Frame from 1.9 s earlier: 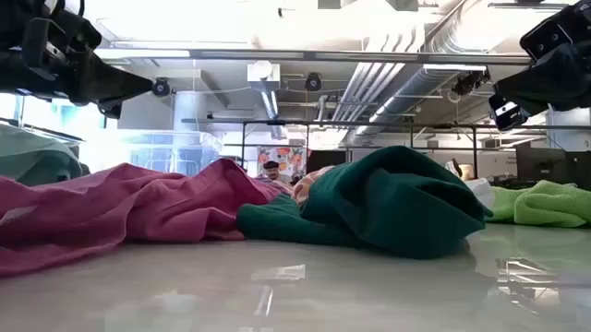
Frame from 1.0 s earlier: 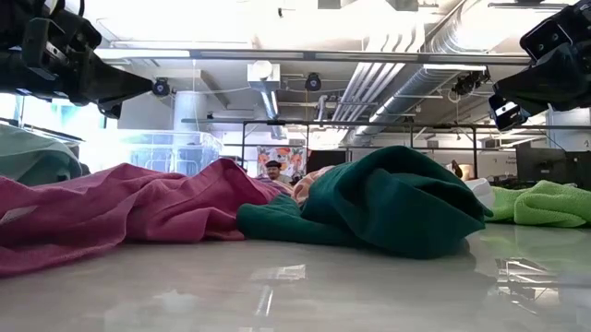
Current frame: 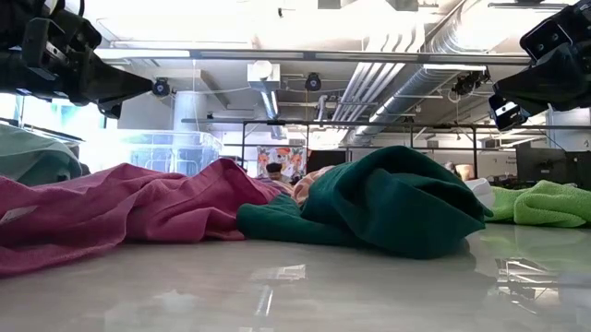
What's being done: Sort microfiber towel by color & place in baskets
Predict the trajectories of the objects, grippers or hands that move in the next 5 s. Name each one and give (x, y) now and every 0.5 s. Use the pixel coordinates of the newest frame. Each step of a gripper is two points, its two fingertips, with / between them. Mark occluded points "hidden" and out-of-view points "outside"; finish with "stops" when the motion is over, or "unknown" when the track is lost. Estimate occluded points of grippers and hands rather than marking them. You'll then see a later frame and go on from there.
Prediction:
lime green towel: (541, 204) (541, 204) (541, 204) (541, 204) (541, 204) (541, 204) (541, 204) (541, 208) (518, 179) (523, 96) (549, 11)
robot's left gripper: (152, 87)/(152, 87) (153, 86)/(153, 86) (155, 64)/(155, 64) (153, 79)/(153, 79) stops
robot's right gripper: (496, 88)/(495, 88) (496, 88)/(495, 88) (496, 88)/(495, 88) (496, 88)/(495, 88) (467, 29)/(467, 29) (468, 116)/(466, 121) (519, 184)/(517, 181) (540, 234)/(546, 227) (499, 196)/(501, 195) (471, 36)/(471, 37) outside

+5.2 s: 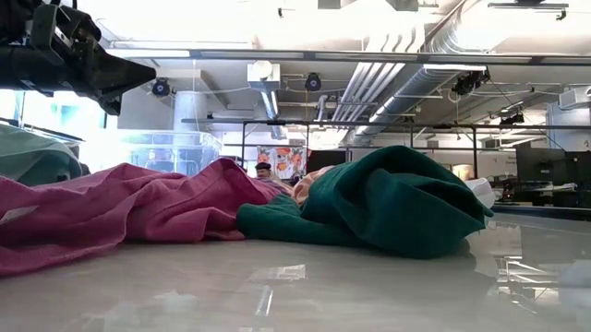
white towel: (429, 200) (429, 200) (429, 200) (429, 200) (429, 200) (429, 200) (429, 200) (429, 200) (434, 193) (463, 138) (476, 60)
robot's left gripper: (156, 75)/(156, 75) (156, 71)/(156, 71) (156, 70)/(156, 70) (156, 63)/(156, 63) (156, 61)/(156, 61) (156, 61)/(156, 61) (156, 62)/(156, 62) stops
robot's right gripper: outside outside outside outside outside outside/(497, 10) (380, 118)/(388, 121) (370, 189)/(386, 186) (381, 229)/(385, 227) (427, 104)/(427, 104) outside

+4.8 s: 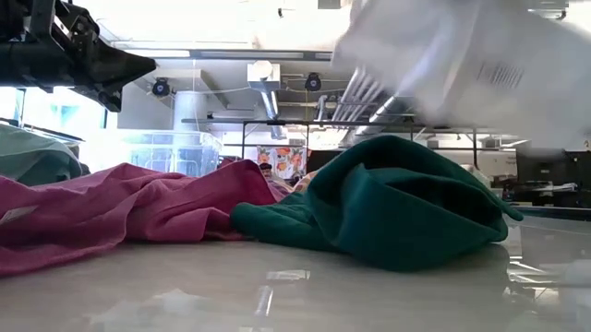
robot's left gripper: (156, 66)/(156, 66) (156, 66)/(156, 66) (156, 66)/(156, 66) (156, 66)/(156, 66) (156, 66)/(156, 66) (156, 66)/(156, 66) (156, 65)/(156, 65) (156, 64)/(156, 63) (156, 63)/(156, 62) (156, 62)/(156, 62) (154, 43)/(154, 43)

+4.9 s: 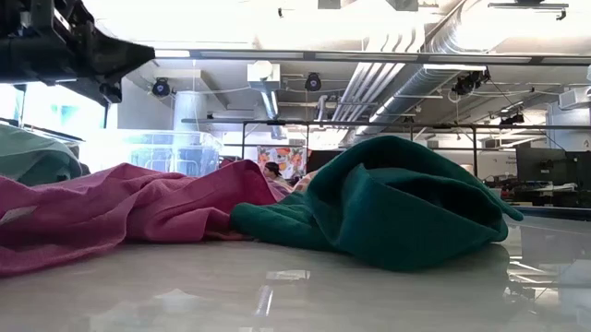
gray towel: (60, 184) (60, 184) (60, 184) (60, 184) (60, 185) (59, 187) (58, 188) (94, 143) (140, 86) (157, 104) (163, 157)
robot's left gripper: (155, 53)/(155, 53) (161, 50)/(161, 50) (185, 72)/(185, 72) (156, 77)/(156, 77) (30, 89)/(31, 87) outside/(15, 160) outside/(9, 214) (68, 101)/(70, 102) (179, 12)/(182, 12) (172, 105)/(175, 106) (159, 103)/(172, 106)
robot's right gripper: outside (362, 58)/(363, 72) (333, 142)/(340, 146) (318, 142)/(323, 150) (324, 130)/(323, 137) (324, 131)/(323, 137) (323, 130)/(322, 136) (325, 134)/(325, 141) stops

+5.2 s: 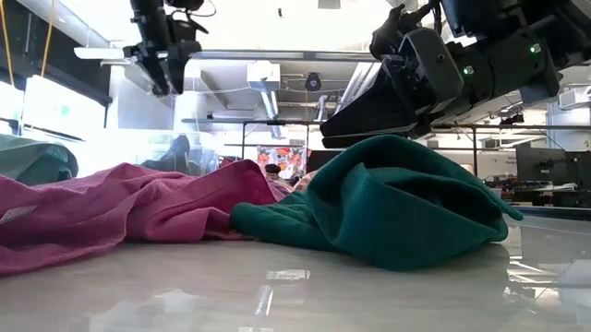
purple towel: (251, 194) (251, 194) (251, 194) (251, 194) (251, 194) (252, 193) (254, 184) (227, 173) (194, 162) (161, 151) (153, 152)
robot's left gripper: (167, 90)/(180, 91) (235, 70)/(242, 64) (202, 135)/(213, 131) (198, 152)/(214, 146) (211, 181)/(229, 182) (208, 224)/(222, 227) (235, 201)/(235, 201) (249, 39)/(249, 39) (188, 85)/(188, 85) (183, 157)/(183, 157) (190, 122)/(190, 125)
robot's right gripper: (322, 131)/(324, 143) (337, 157)/(339, 162) (355, 150)/(355, 153) (351, 143)/(352, 150) (347, 137)/(349, 146) stops

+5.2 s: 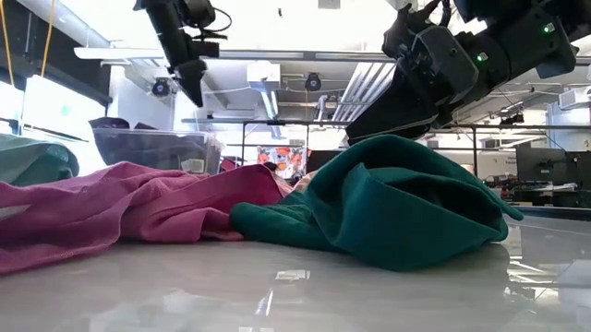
robot's left gripper: (197, 103)/(200, 106) (198, 142)/(200, 142) (185, 166)/(185, 166) (177, 121)/(180, 122) (163, 154)/(163, 154) (141, 175)/(141, 175) (135, 133)/(135, 133) (150, 118)/(150, 118) (137, 140)/(137, 140) (148, 125)/(148, 125) (151, 141)/(151, 141)
robot's right gripper: (348, 133)/(350, 143) (349, 135)/(351, 145) (349, 135)/(351, 144) (349, 135)/(350, 144) (349, 135)/(351, 144) (349, 135)/(351, 145) (347, 132)/(349, 142) (347, 132)/(349, 142) (347, 150)/(349, 157) (334, 133)/(337, 143) (334, 133)/(337, 143)

